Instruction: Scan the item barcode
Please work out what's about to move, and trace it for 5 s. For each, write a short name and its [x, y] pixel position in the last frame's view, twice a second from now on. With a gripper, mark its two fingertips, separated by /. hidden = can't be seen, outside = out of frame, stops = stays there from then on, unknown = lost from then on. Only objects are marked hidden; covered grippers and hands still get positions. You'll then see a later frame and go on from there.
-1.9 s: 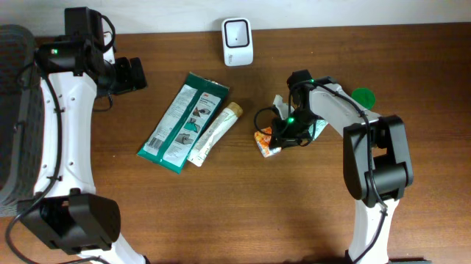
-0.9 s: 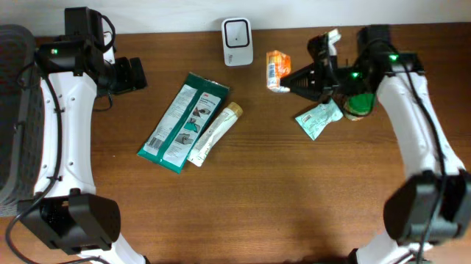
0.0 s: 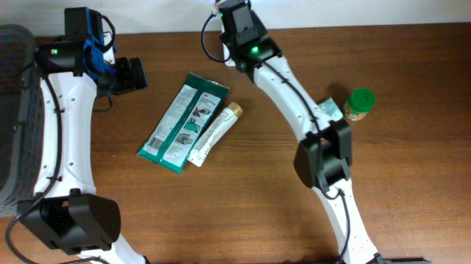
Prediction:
white tube with gold cap: [215, 134] [215, 134] [215, 134] [215, 134] [215, 134] [213, 133] [219, 134] [225, 135] [230, 136] [236, 130] [245, 108]
robot's right gripper: [243, 20]/[243, 20] [248, 28]/[248, 28] [264, 39]/[264, 38] [316, 95]/[328, 98] [238, 109]/[256, 109] [214, 142]/[232, 143] [209, 127]/[228, 129] [224, 141]/[236, 140] [224, 140]/[240, 137] [225, 145]/[225, 145] [246, 107]/[247, 107]

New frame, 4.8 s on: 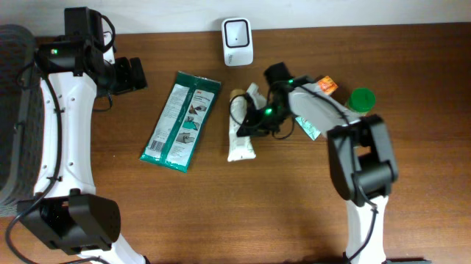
small orange packet: [322, 89] hidden hidden [322, 89] hidden hidden hidden [333, 83] stops
white tube with gold cap: [240, 126] [252, 81] [253, 61] [254, 42] [268, 63] [291, 102] [307, 124] [319, 124] stops
light teal sachet: [319, 119] [319, 119] [319, 119] [319, 119] [319, 119] [319, 119] [330, 120] [341, 120] stops
robot's right gripper: [238, 135]/[238, 135] [253, 98]/[253, 98] [252, 42]/[252, 42] [262, 51]/[262, 51] [258, 49]/[258, 49] [286, 107]/[286, 107] [318, 131]/[323, 131] [274, 96]/[298, 99] [200, 111]/[229, 115] [184, 120]/[214, 122] [177, 124]/[199, 123]

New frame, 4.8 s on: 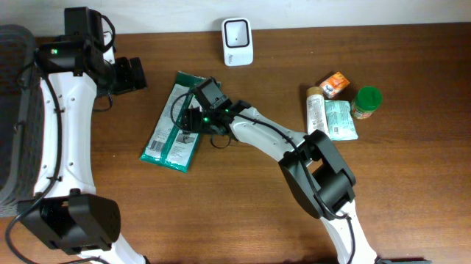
large green 3M package: [180, 122] [174, 121] [204, 129] [223, 131] [223, 131] [223, 131] [222, 131] [220, 132] stops
robot's left gripper: [104, 92]/[142, 81] [104, 92]/[142, 81] [104, 92]/[142, 81] [104, 92]/[142, 81] [104, 80]/[141, 69] [104, 83]/[142, 72] [169, 102]/[169, 102] [194, 147]/[194, 147] [201, 164]/[201, 164] [218, 170]/[218, 170] [244, 111]/[245, 112]
robot's right gripper: [180, 125]/[205, 125] [187, 126]/[193, 126] [238, 138]/[239, 138] [235, 121]/[254, 122] [249, 143]/[256, 145] [223, 116]/[230, 116] [266, 113]/[270, 114] [269, 125]/[271, 126] [249, 116]/[249, 116] [227, 106]/[233, 106] [282, 97]/[294, 102]

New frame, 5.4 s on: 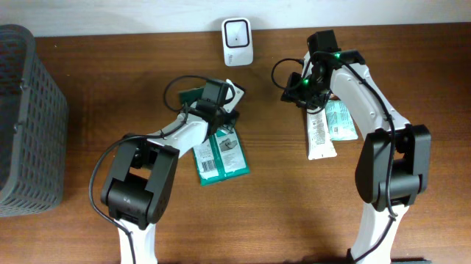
large green 3M package: [214, 134] [203, 145] [198, 150] [200, 146] [203, 141] [205, 139] [208, 140] [222, 144] [224, 140] stops
robot's left gripper: [228, 113]/[228, 113] [180, 133]/[180, 133] [143, 96]/[158, 91] [136, 96]/[154, 90] [150, 110]/[162, 106] [173, 110]/[176, 110] [178, 135]/[178, 135] [210, 164]/[210, 164] [201, 130]/[201, 130] [209, 131]/[209, 131] [210, 135]/[210, 135]
robot's right gripper: [282, 98]/[294, 103] [253, 114]/[269, 117] [224, 143]/[242, 142] [192, 154]/[210, 153] [223, 122]/[242, 125] [228, 138]/[234, 138] [233, 136]/[233, 136] [223, 117]/[229, 118] [255, 122]/[267, 125] [249, 139]/[259, 143] [230, 137]/[240, 141]

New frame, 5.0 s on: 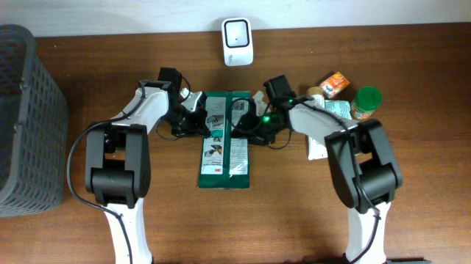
large green 3M package: [225, 139] [225, 139] [226, 140] [229, 142] [229, 142] [230, 142] [232, 142] [233, 132] [233, 106] [242, 71] [260, 37]
robot's left gripper: [210, 135]/[210, 135] [210, 135]/[210, 135] [210, 135]/[214, 134] [207, 134]/[207, 134] [209, 128]/[214, 128] [216, 133]/[216, 133] [216, 138]/[216, 138] [212, 141]/[232, 136] [132, 101]/[158, 92] [127, 103]/[154, 93] [127, 103]/[154, 93]
robot's right gripper: [230, 137]/[240, 141] [230, 140]/[237, 143] [226, 136]/[227, 136] [250, 126]/[253, 126] [252, 137]/[260, 141] [251, 137]/[259, 140] [224, 127]/[231, 129] [231, 133]/[231, 133] [241, 100]/[241, 100] [235, 79]/[235, 79] [258, 33]/[258, 33]

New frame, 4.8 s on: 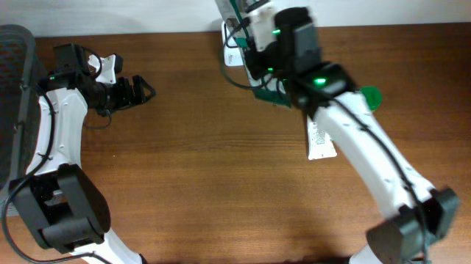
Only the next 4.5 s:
large green 3M package: [255, 43] [266, 34] [269, 32] [265, 34] [273, 33] [307, 58] [347, 109] [354, 124] stops
robot's right gripper: [249, 40]/[249, 40] [269, 37]/[269, 37] [265, 19]/[265, 19] [263, 31]/[263, 31] outside [277, 50]/[278, 50] [349, 105]/[350, 105] [351, 65]/[392, 63] [389, 75]/[445, 75] [417, 94]/outside

